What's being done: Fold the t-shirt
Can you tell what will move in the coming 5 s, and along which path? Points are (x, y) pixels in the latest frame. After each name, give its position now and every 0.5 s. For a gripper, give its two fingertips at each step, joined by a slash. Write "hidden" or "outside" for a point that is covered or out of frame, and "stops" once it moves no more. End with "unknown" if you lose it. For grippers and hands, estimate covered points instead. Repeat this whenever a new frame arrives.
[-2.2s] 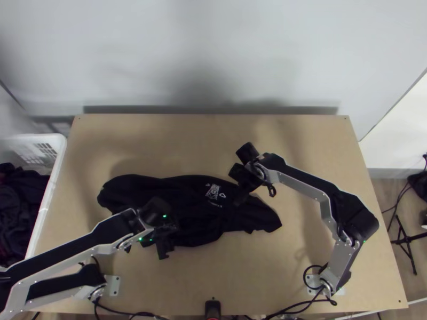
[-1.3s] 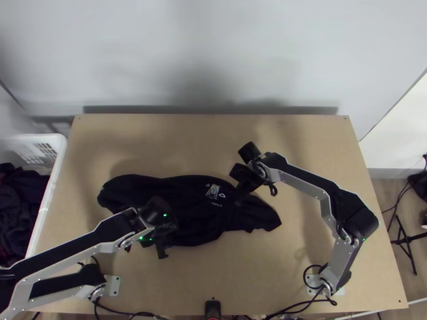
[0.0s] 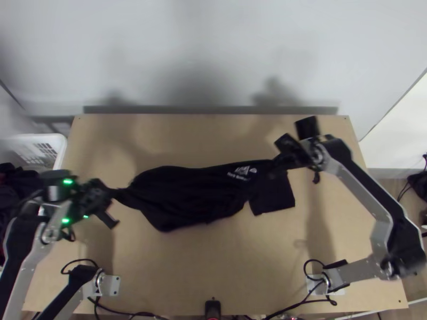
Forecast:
black t-shirt with white logo: (202, 193) (202, 177) (199, 170) (195, 185) (191, 199) (191, 200) (191, 200) (191, 200) (191, 200) (191, 199) (186, 193)
robot's left gripper: (116, 191)/(116, 191) (66, 176)/(66, 176) (49, 176)/(49, 176) (74, 196)/(74, 196) (100, 218)/(114, 231) (87, 194)/(108, 211) (131, 166)/(145, 183) (166, 147)/(174, 161) (174, 151)/(180, 164) (174, 162)/(174, 163) (161, 136)/(161, 136)
robot's right gripper: (269, 164)/(269, 164) (291, 147)/(291, 147) (308, 141)/(308, 141) (282, 174)/(282, 174) (274, 217)/(274, 217) (274, 219)/(274, 219) (270, 215)/(270, 215) (269, 215)/(269, 215) (270, 215)/(270, 215) (270, 214)/(270, 214) (272, 208)/(272, 208)

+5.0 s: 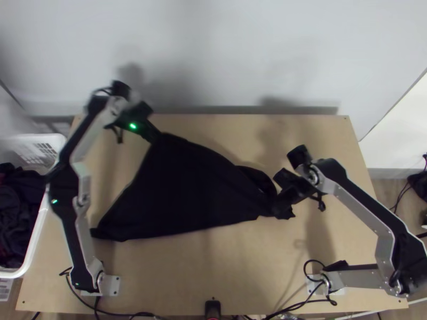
black t-shirt with white logo: (186, 193) (177, 172) (193, 184) (209, 197) (207, 205) (205, 214) (207, 204) (209, 201) (211, 191) (212, 189) (213, 193)
robot's left gripper: (161, 136)/(161, 136) (116, 112)/(116, 112) (106, 145)/(106, 145) (59, 165)/(59, 165) (7, 219)/(7, 219) (92, 157)/(92, 157) (119, 136)/(119, 136) (142, 135)/(142, 135) (139, 132)/(139, 132) (144, 131)/(144, 131) (143, 137)/(143, 137)
robot's right gripper: (272, 208)/(272, 208) (286, 162)/(286, 162) (299, 146)/(299, 146) (349, 158)/(349, 158) (409, 192)/(409, 192) (324, 148)/(324, 148) (283, 128)/(283, 128) (264, 123)/(264, 123) (265, 117)/(265, 117) (266, 119)/(266, 119) (274, 128)/(274, 128)

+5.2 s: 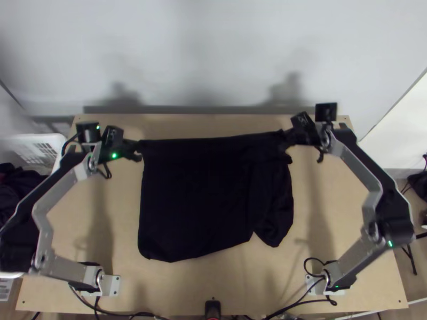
black t-shirt with white logo: (213, 195) (214, 203) (214, 203) (214, 203) (214, 203) (214, 203) (214, 203) (214, 203) (215, 201) stops
robot's left gripper: (141, 145)/(141, 145) (147, 177)/(147, 177) (143, 188)/(154, 195) (136, 186)/(152, 196) (144, 217)/(157, 234) (141, 223)/(151, 242) (140, 227)/(148, 246) (147, 235)/(147, 236) (140, 227)/(140, 227) (132, 219)/(132, 219) (130, 216)/(130, 216)
robot's right gripper: (277, 136)/(277, 136) (277, 174)/(277, 174) (277, 186)/(282, 183) (277, 190)/(292, 180) (281, 219)/(295, 208) (280, 228)/(291, 218) (278, 231)/(287, 221) (279, 224)/(280, 223) (285, 215)/(285, 215) (280, 220)/(289, 211) (278, 213)/(279, 211)

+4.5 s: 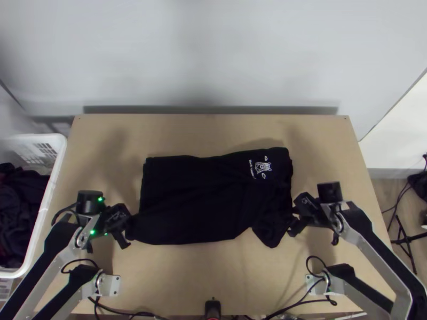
black t-shirt with white logo: (213, 198) (213, 198) (213, 197) (215, 195) (223, 185) (220, 178) stops
robot's left gripper: (132, 219)/(132, 219) (130, 216)/(130, 216) (129, 217)/(129, 217) (131, 216)/(131, 216) (136, 182)/(136, 182) (137, 175)/(137, 175) (138, 176)/(138, 176) (136, 168)/(150, 177) (127, 167)/(143, 175) (126, 168)/(142, 180) (139, 179)/(150, 200)
robot's right gripper: (280, 220)/(289, 211) (278, 213)/(279, 211) (297, 214)/(297, 214) (302, 214)/(302, 214) (300, 185)/(300, 185) (291, 166)/(291, 166) (285, 160)/(285, 160) (281, 163)/(291, 157) (288, 160)/(304, 153) (276, 166)/(291, 156) (255, 180)/(267, 167)

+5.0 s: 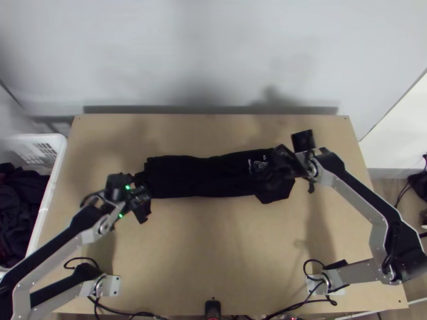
black t-shirt with white logo: (219, 176) (219, 176) (219, 176) (219, 176) (219, 176) (219, 176) (219, 175) (219, 175) (228, 175) (237, 175) (246, 175)
robot's left gripper: (139, 179)/(150, 200) (150, 178)/(157, 199) (156, 179)/(161, 198) (158, 186)/(161, 205) (162, 184)/(165, 203) (162, 181)/(164, 199) (163, 186)/(163, 190) (165, 179)/(165, 180) (177, 176)/(177, 177) (194, 172)/(193, 173) (218, 166)/(218, 166)
robot's right gripper: (255, 180)/(267, 167) (246, 176)/(253, 168) (239, 177)/(239, 177) (234, 179)/(234, 179) (234, 177)/(234, 177) (234, 174)/(234, 174) (234, 173)/(234, 173) (234, 175)/(234, 175) (233, 176)/(233, 176) (250, 162)/(250, 162) (284, 162)/(284, 162)

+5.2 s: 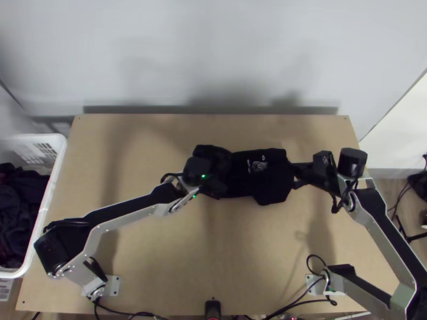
black t-shirt with white logo: (249, 175) (256, 175) (260, 176) (262, 177) stops
robot's left gripper: (227, 163)/(227, 164) (252, 157)/(252, 157) (280, 165)/(279, 165) (291, 178)/(285, 181) (297, 177)/(278, 184) (283, 174)/(262, 184) (251, 159)/(248, 174) (240, 166)/(240, 166) (241, 173)/(241, 173) (240, 176)/(240, 176) (240, 176)/(240, 176)
robot's right gripper: (287, 165)/(287, 165) (292, 168)/(292, 168) (302, 170)/(302, 170) (312, 169)/(312, 169) (314, 169)/(314, 169) (313, 170)/(313, 170) (295, 172)/(295, 172) (267, 168)/(267, 168) (246, 177)/(246, 177) (256, 177)/(256, 177) (285, 166)/(285, 166)

